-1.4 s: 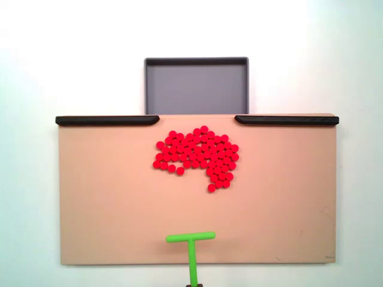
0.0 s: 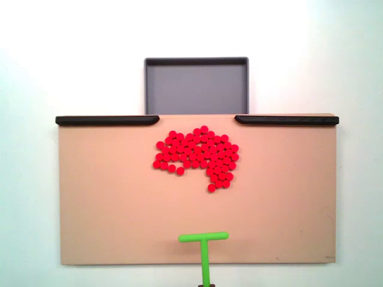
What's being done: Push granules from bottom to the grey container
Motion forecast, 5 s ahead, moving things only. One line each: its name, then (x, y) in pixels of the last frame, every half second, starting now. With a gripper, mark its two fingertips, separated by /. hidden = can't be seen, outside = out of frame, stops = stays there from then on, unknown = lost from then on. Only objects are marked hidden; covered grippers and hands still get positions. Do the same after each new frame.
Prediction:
green T-shaped pusher with brown handle: (205, 273) (207, 273) (211, 269) (217, 262) (223, 255) (220, 247) (220, 235) (219, 234) (219, 223) (221, 207) (219, 213)
black robot gripper: outside outside outside outside (216, 274)/(240, 273) (210, 267)/(233, 266) (209, 254)/(232, 254) (209, 252)/(232, 252) (210, 242)/(233, 240) (212, 226)/(235, 225) (209, 232)/(233, 231)

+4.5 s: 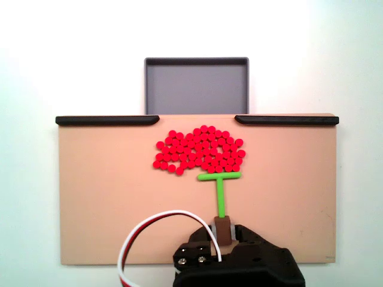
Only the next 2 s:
green T-shaped pusher with brown handle: (221, 207) (219, 213) (210, 241) (200, 254) (189, 267)
black robot gripper: (212, 226)/(235, 225) (209, 232)/(233, 231) (202, 260)/(227, 258) outside outside

